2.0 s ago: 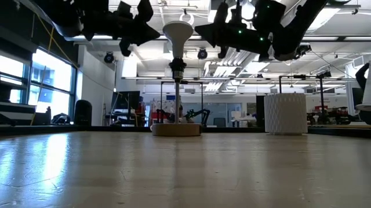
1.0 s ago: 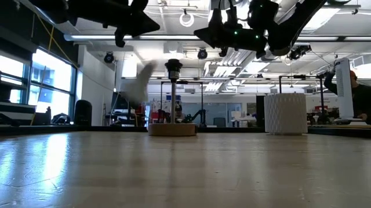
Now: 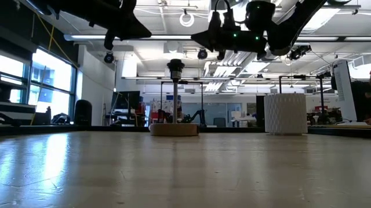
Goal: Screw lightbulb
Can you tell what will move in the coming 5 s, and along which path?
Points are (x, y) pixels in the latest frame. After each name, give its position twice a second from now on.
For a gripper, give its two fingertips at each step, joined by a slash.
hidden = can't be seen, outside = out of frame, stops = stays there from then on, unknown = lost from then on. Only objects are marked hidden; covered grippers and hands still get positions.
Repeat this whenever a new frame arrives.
robot's left gripper: (150, 35)/(150, 35) (150, 38)/(150, 38) (149, 39)/(149, 39) (138, 47)/(138, 47) (95, 64)/(99, 66) (80, 83)/(91, 87) (88, 81)/(97, 83) (119, 58)/(127, 53) (32, 8)/(45, 4) outside outside
robot's right gripper: (191, 37)/(191, 37) (190, 44)/(190, 44) (190, 45)/(190, 45) (189, 45)/(189, 45) (181, 44)/(181, 44) (180, 55)/(180, 55) (193, 72)/(193, 72) (194, 66)/(194, 66) (193, 62)/(193, 62) (193, 58)/(193, 58) (193, 57)/(193, 57)

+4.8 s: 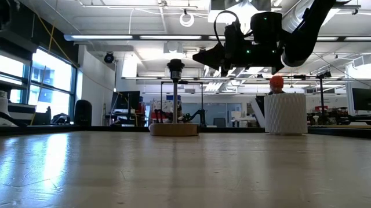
robot's left gripper: outside outside outside outside outside outside outside outside outside (6, 76)/(6, 76) (3, 64)/(3, 64)
robot's right gripper: (193, 58)/(193, 58) (193, 52)/(193, 52) (184, 45)/(184, 45) (173, 35)/(173, 35) (170, 31)/(170, 31) (170, 31)/(170, 31) (170, 30)/(170, 30) (170, 31)/(170, 31) (171, 27)/(171, 27) (169, 23)/(169, 23) (167, 18)/(167, 18)

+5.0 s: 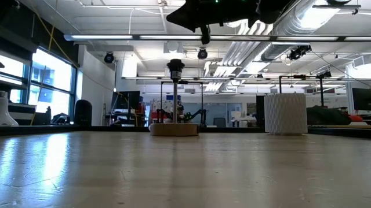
robot's left gripper: (3, 64)/(3, 64) outside outside outside outside outside outside outside outside outside outside
robot's right gripper: (167, 18)/(167, 18) (173, 15)/(173, 15) (177, 13)/(177, 13) (178, 15)/(178, 15) (179, 15)/(180, 15) (177, 13)/(177, 13) (160, 8)/(160, 8) (153, 10)/(153, 10) (150, 11)/(150, 11) (149, 9)/(149, 9) (142, 1)/(142, 1)

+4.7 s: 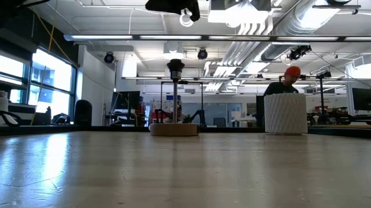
robot's left gripper: outside outside (61, 26)/(63, 21) (80, 45)/(92, 49) (39, 73)/(52, 81) (20, 76)/(35, 86) (16, 75)/(38, 82) (12, 75)/(35, 76) (0, 74)/(24, 75) outside/(10, 81) outside
robot's right gripper: (147, 6)/(147, 6) outside outside outside outside (190, 7)/(190, 7) (208, 20)/(208, 20) (232, 16)/(232, 16) (235, 18)/(235, 18) stops

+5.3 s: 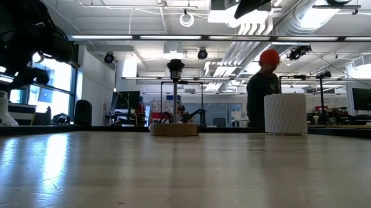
robot's left gripper: outside/(3, 88) outside/(13, 91) outside/(12, 90) outside/(12, 92) outside/(10, 92) outside/(13, 101) outside/(10, 103) outside/(6, 102) outside/(2, 100) outside/(3, 100) outside/(4, 97)
robot's right gripper: (235, 18)/(235, 18) (236, 17)/(236, 17) (236, 15)/(236, 15) (236, 14)/(236, 14) (237, 10)/(237, 10) (237, 8)/(237, 8) stops

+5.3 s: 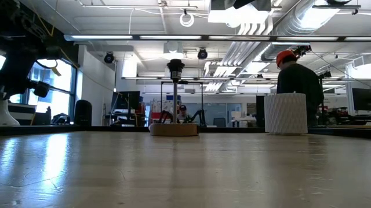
white lightbulb: (4, 112) (4, 112) (4, 112) (5, 112) (5, 112) (5, 112) (5, 112) (5, 112) (5, 111) (4, 109) (5, 102)
robot's left gripper: outside/(1, 96) outside/(1, 98) outside/(10, 103) outside/(12, 98) outside/(10, 99) outside/(16, 101) outside/(17, 103) outside/(15, 102) outside/(12, 101) (1, 94)/(13, 98) outside/(7, 92)

